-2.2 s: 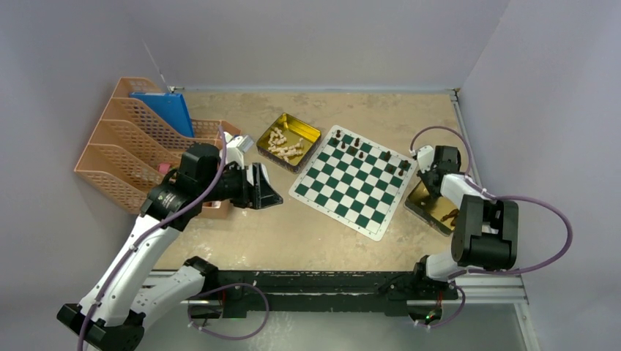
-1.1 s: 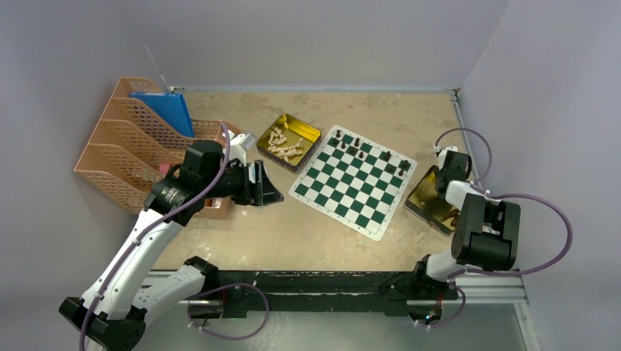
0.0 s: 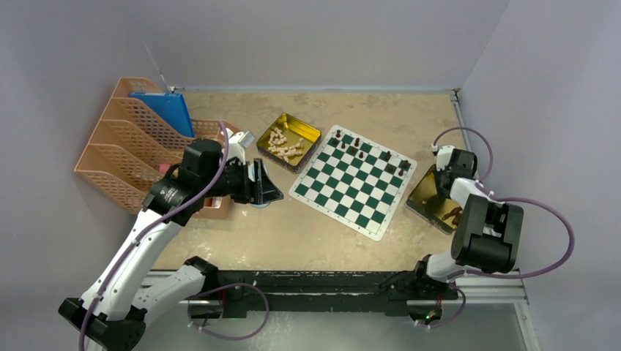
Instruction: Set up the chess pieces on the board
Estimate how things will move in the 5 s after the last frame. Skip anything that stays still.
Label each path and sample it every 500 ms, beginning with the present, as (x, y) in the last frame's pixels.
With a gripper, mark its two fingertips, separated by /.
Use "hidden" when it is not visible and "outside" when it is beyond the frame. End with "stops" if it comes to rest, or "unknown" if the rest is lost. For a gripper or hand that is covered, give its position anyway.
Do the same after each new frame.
robot's left gripper: (266, 193)/(282, 195) (265, 193)/(281, 195) (262, 192)/(278, 195) (256, 188)/(271, 198) (265, 181)/(276, 202) (284, 174)/(284, 201) (310, 179)/(303, 205) (311, 179)/(304, 201) (313, 189)/(308, 202) (311, 187)/(308, 195) (321, 174)/(323, 182)
robot's right gripper: (442, 191)/(446, 191) (439, 193)/(443, 192) (438, 192)/(441, 191) (453, 164)/(456, 163) (395, 133)/(398, 133) (320, 180)/(322, 179) (307, 193)/(308, 193) (308, 195)/(309, 195) (308, 194)/(309, 193) (306, 192)/(309, 191) (319, 171)/(323, 168)

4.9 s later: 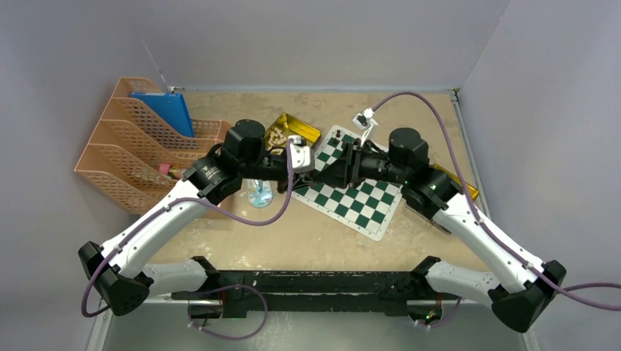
dark brown chess piece: hidden (323, 173) (321, 170) (320, 170) (320, 174) (319, 180) (323, 174) (336, 147) hidden hidden hidden
robot's left gripper: (319, 174)/(319, 183) (320, 171)/(322, 176) (321, 170)/(322, 174) (323, 172)/(324, 176) (323, 175)/(324, 180) (324, 184)/(324, 188) (323, 180)/(325, 188) (315, 170)/(325, 181) (294, 173)/(312, 177) (287, 183)/(305, 184) (288, 191)/(305, 190)
robot's right gripper: (315, 177)/(320, 174) (331, 164)/(335, 159) (324, 166)/(326, 161) (320, 167)/(322, 163) (319, 170)/(321, 167) (319, 178)/(320, 175) (322, 171)/(322, 171) (345, 135)/(345, 135) (392, 133)/(392, 133) (404, 149)/(404, 149) (401, 150)/(401, 150)

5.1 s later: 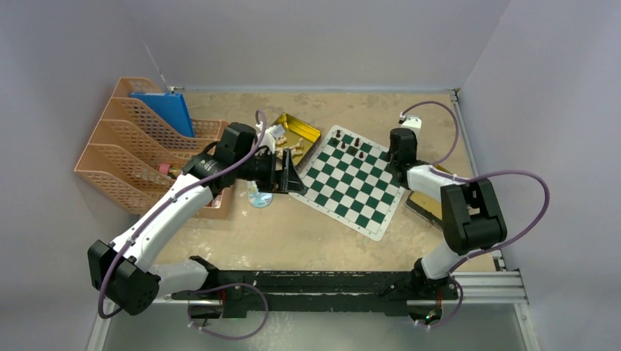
robot's left gripper: (289, 190)/(306, 189) (290, 191)/(307, 190) (291, 192)/(307, 191) (290, 194)/(307, 193) (290, 194)/(306, 192) (290, 193)/(307, 191) (287, 193)/(304, 193) (278, 196)/(296, 195) (277, 200)/(295, 201) stops
robot's right gripper: (399, 151)/(399, 151) (399, 152)/(399, 152) (396, 155)/(396, 155) (397, 154)/(397, 154) (395, 154)/(398, 154) (393, 150)/(402, 151) (408, 139)/(416, 143) (455, 169)/(461, 175) (459, 180)/(464, 185) (437, 181)/(441, 185) (417, 190)/(421, 193)

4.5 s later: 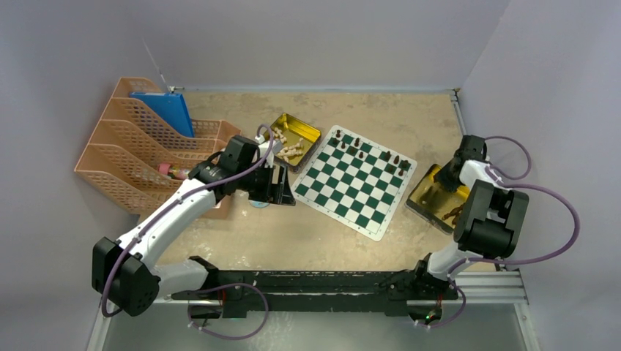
robot's left gripper: (276, 200)/(294, 202) (275, 200)/(293, 203) (275, 201)/(293, 204) (277, 200)/(294, 203) (277, 200)/(295, 203) (277, 199)/(295, 202) (278, 197)/(295, 200) (284, 198)/(300, 201) (285, 194)/(301, 197) stops
robot's right gripper: (436, 181)/(440, 185) (417, 190)/(421, 194) (424, 192)/(428, 195) (414, 167)/(423, 175) (414, 179)/(421, 185) (419, 178)/(427, 182) (440, 159)/(450, 158) (436, 162)/(441, 159) stops

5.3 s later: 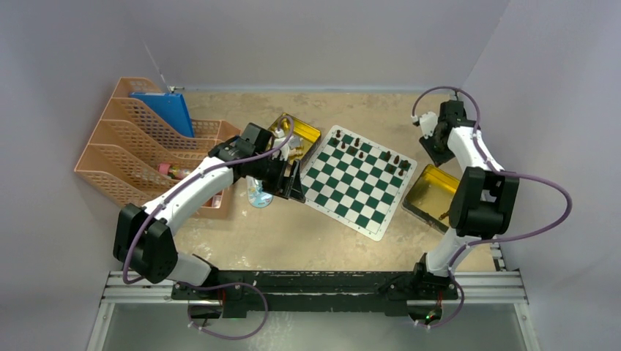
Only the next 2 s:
robot's right gripper: (437, 165)/(442, 162) (432, 170)/(437, 167) (431, 172)/(434, 170) (439, 182)/(440, 182) (459, 195)/(460, 195)

